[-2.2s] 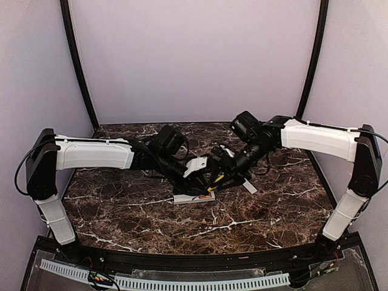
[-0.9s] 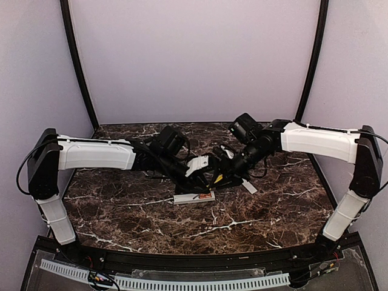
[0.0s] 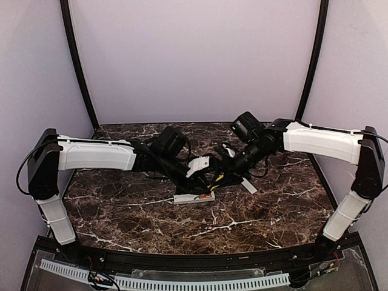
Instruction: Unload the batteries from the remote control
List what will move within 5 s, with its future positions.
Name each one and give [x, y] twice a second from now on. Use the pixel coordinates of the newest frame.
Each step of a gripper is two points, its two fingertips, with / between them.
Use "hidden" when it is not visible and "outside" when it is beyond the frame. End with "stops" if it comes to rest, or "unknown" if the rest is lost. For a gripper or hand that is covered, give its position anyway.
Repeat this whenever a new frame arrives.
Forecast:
yellow-handled screwdriver: [212, 185] [213, 185] [219, 186] [227, 183] [232, 180] [236, 179] [236, 179] [236, 179] [236, 180] [234, 178] [233, 175]
robot's left gripper: [210, 188]/[210, 192] [210, 186]/[209, 193] [199, 174]/[203, 198] [185, 164]/[194, 189] [171, 174]/[178, 196] [171, 184]/[177, 204] [180, 188]/[183, 204] [182, 190]/[185, 205] [184, 194]/[185, 203] stops
robot's right gripper: [212, 185]/[216, 186] [213, 185]/[216, 186] [220, 185]/[223, 186] [227, 183]/[231, 183] [235, 180]/[239, 180] [237, 178]/[240, 178] [238, 178]/[241, 178] [238, 178]/[241, 178] [237, 179]/[240, 179] [234, 176]/[238, 176] [233, 174]/[236, 174]

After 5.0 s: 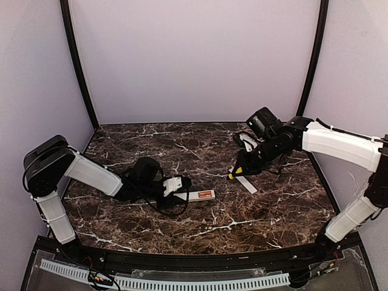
yellow-handled screwdriver: [233, 175] [229, 176] [225, 179] [221, 181] [218, 181] stops
robot's right gripper: [233, 174]/[237, 174] [229, 175]/[233, 175] [226, 181]/[229, 180] [221, 181]/[224, 181] [219, 180]/[222, 180] stops

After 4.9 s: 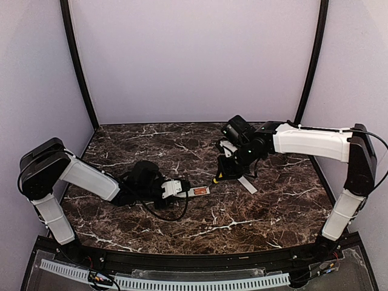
white remote control: [190, 192] [189, 192] [189, 192] [189, 191] [187, 190] [187, 190] [187, 193] [187, 196] [187, 198] stops
yellow-handled screwdriver: [216, 179] [216, 179] [215, 180] [214, 180] [211, 180] [211, 179] [214, 184] [216, 189] [217, 193] stops
orange battery: [199, 190] [199, 189] [199, 189] [198, 188] [197, 186] [197, 187] [197, 189] [197, 193] [197, 195] stops
orange battery: [200, 192] [199, 192] [199, 192] [199, 191] [198, 189] [198, 190] [198, 192] [198, 196] [198, 198] stops
robot's left gripper: [179, 191]/[181, 198] [179, 191]/[180, 198] [179, 190]/[180, 198] [179, 190]/[180, 197] [177, 189]/[179, 196] [178, 189]/[179, 196] [178, 191]/[179, 198] [177, 195]/[178, 202] [177, 197]/[178, 205] stops
robot's right gripper: [217, 179]/[220, 179] [217, 179]/[220, 179] [216, 180]/[219, 180] [214, 179]/[218, 179] [210, 179]/[214, 179] [211, 180]/[214, 179] [213, 185]/[216, 185] [215, 191]/[218, 190] [217, 195]/[220, 194] stops

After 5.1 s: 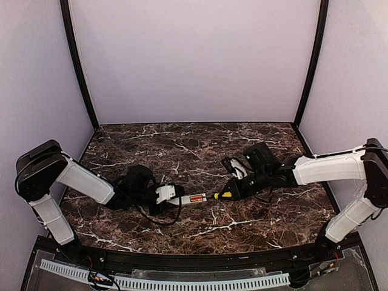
white remote control: [186, 199] [187, 201] [187, 202] [190, 203] [193, 205] [195, 207] [195, 201] [194, 186] [187, 174] [171, 174] [164, 168]
yellow-handled screwdriver: [219, 196] [220, 197] [220, 198] [218, 198] [212, 196] [210, 192] [221, 183] [227, 169] [225, 158] [218, 153] [215, 150]
orange battery: [196, 200] [198, 202] [198, 202] [200, 203] [204, 206] [206, 207] [206, 202] [204, 187] [197, 174] [182, 176] [176, 169]
robot's left gripper: [176, 199]/[177, 206] [177, 201]/[178, 208] [177, 201]/[178, 208] [178, 201]/[179, 208] [185, 204]/[185, 211] [184, 204]/[185, 212] [184, 201]/[185, 208] [180, 187]/[181, 195] [176, 166]/[178, 175] [158, 166]/[158, 175] [153, 165]/[154, 173]
robot's right gripper: [218, 197]/[220, 197] [220, 199]/[222, 198] [220, 199]/[222, 199] [220, 199]/[223, 198] [208, 194]/[210, 194] [210, 193]/[211, 192] [223, 186]/[225, 185] [227, 166]/[229, 164] [228, 159]/[230, 156] [221, 153]/[223, 150] [217, 153]/[218, 149]

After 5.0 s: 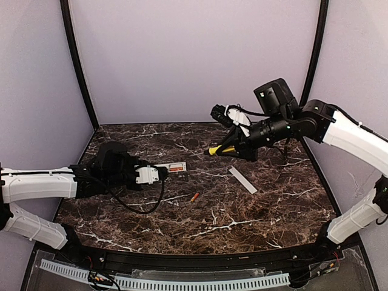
white remote control: [164, 168] [166, 171] [168, 177] [169, 178] [169, 178] [168, 177] [169, 178] [169, 180] [168, 184] [167, 189] [167, 192]
yellow-handled screwdriver: [215, 150] [209, 163] [201, 163] [197, 167] [197, 170] [196, 170] [196, 169] [196, 171] [194, 174] [192, 178] [193, 182]
orange battery: [176, 169] [177, 172] [179, 179] [179, 181] [179, 181] [178, 180] [179, 181] [179, 184] [178, 188] [176, 192] [177, 196]
robot's left gripper: [153, 165]/[154, 173] [154, 167]/[155, 175] [156, 172]/[156, 180] [157, 172]/[156, 181] [157, 172]/[156, 181] [156, 172]/[155, 180] [156, 173]/[156, 181] [156, 174]/[156, 182] [155, 179]/[154, 187] [155, 182]/[154, 190] [156, 185]/[155, 193]
robot's right gripper: [217, 153]/[218, 149] [213, 168]/[213, 164] [202, 164]/[202, 160] [199, 170]/[199, 166] [198, 172]/[198, 169] [198, 171]/[199, 168] [198, 171]/[198, 167] [198, 172]/[198, 169] [195, 178]/[195, 175] [193, 181]/[193, 177] [195, 185]/[195, 182]

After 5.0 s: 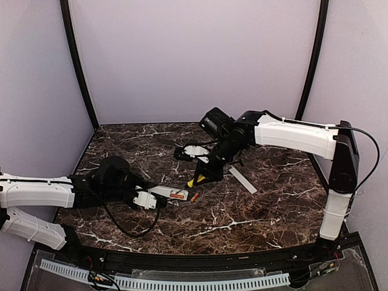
yellow-handled screwdriver: [193, 182] [194, 185] [193, 184] [192, 183] [191, 183] [190, 184] [190, 182] [189, 182] [190, 183] [189, 191] [188, 187]
orange battery: [177, 196] [176, 198] [175, 197] [174, 196] [173, 195] [172, 195] [172, 193] [172, 193] [173, 195] [174, 205] [174, 212]
robot's right gripper: [195, 185]/[195, 181] [197, 187]/[197, 184] [195, 186]/[196, 183] [195, 185]/[196, 183] [194, 184]/[195, 183] [192, 184]/[194, 183] [192, 182]/[194, 181] [191, 182]/[193, 181] [192, 182]/[194, 181] [191, 192]/[192, 189] [188, 188]/[189, 186]

